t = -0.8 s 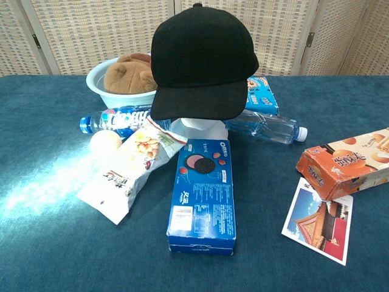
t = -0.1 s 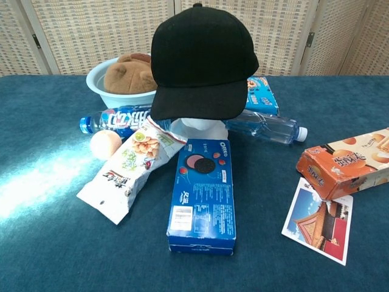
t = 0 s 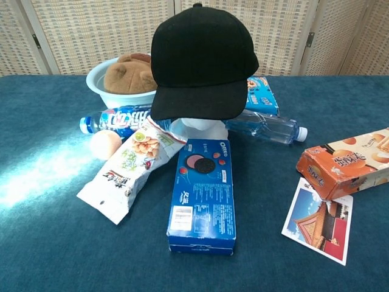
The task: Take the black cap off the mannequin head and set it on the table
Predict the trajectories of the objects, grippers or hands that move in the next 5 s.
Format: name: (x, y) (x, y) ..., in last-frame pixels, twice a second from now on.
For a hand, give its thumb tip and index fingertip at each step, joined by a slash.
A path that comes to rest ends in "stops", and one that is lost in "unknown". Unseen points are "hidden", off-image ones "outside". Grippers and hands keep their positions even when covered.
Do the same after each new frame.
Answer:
black baseball cap: (203, 64) (203, 64) (203, 64) (203, 64) (203, 64) (204, 64) (203, 59) (200, 46) (199, 35) (193, 27) (164, 17)
robot hand: outside outside (95, 175)/(135, 117) (139, 156)/(170, 106) (179, 140)/(200, 99) (196, 129)/(208, 101) (200, 109)/(208, 93) (197, 78)/(203, 64) (199, 35)/(202, 25) (204, 7)/(202, 0) outside

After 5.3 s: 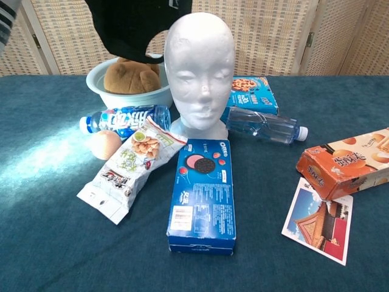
black baseball cap: (139, 9) (78, 14) (39, 39) (24, 65) (23, 97) (34, 103) (41, 107) (38, 114) (30, 127) stops
robot hand: outside outside outside outside outside (18, 96)/(20, 89) (37, 129)/(41, 122) (26, 151)/(39, 135) (10, 171)/(44, 126) (0, 170)/(25, 116) outside

